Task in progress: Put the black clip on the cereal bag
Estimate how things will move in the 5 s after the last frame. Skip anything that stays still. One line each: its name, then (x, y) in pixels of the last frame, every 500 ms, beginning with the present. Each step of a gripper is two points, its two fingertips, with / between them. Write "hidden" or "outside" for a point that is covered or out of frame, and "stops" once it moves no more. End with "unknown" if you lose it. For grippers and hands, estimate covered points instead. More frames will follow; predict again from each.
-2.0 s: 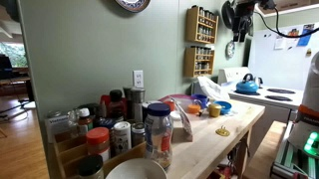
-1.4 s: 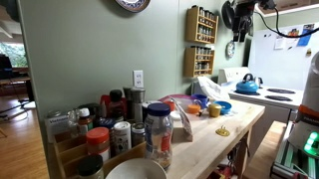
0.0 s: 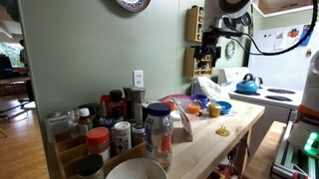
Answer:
gripper: (212, 67)/(199, 68) (213, 76)/(199, 77) (209, 91)/(195, 91) (210, 93)/(195, 92) (210, 98)/(196, 97) (209, 105)/(193, 104) (210, 108)/(195, 107) (208, 109)/(195, 107) (208, 110)/(196, 108) (206, 111)/(197, 110) (204, 111)/(196, 110)

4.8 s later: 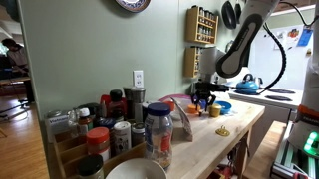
black binder clip: (200, 113) (200, 113) (198, 113) (195, 106) (192, 99) (189, 88) (185, 87) (176, 87) (174, 94) stops
gripper: (205, 111)/(197, 110) (202, 111)/(196, 110) (200, 110)/(196, 110) (198, 109)/(194, 108) (195, 97)/(191, 96) (191, 85)/(187, 84) (188, 84)/(184, 83) (179, 83)/(174, 82) (176, 90)/(171, 90) (176, 90)/(171, 91) (174, 91)/(168, 92)

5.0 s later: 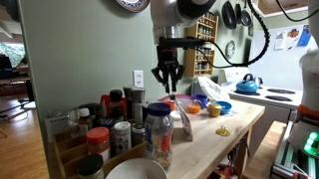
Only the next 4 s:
gripper: (174, 91)/(168, 92) (174, 90)/(169, 92) (177, 89)/(171, 91) (179, 90)/(173, 91) (178, 90)/(173, 91) (178, 91)/(173, 92) (179, 93)/(173, 95) (184, 90)/(168, 94) (181, 83)/(162, 87)

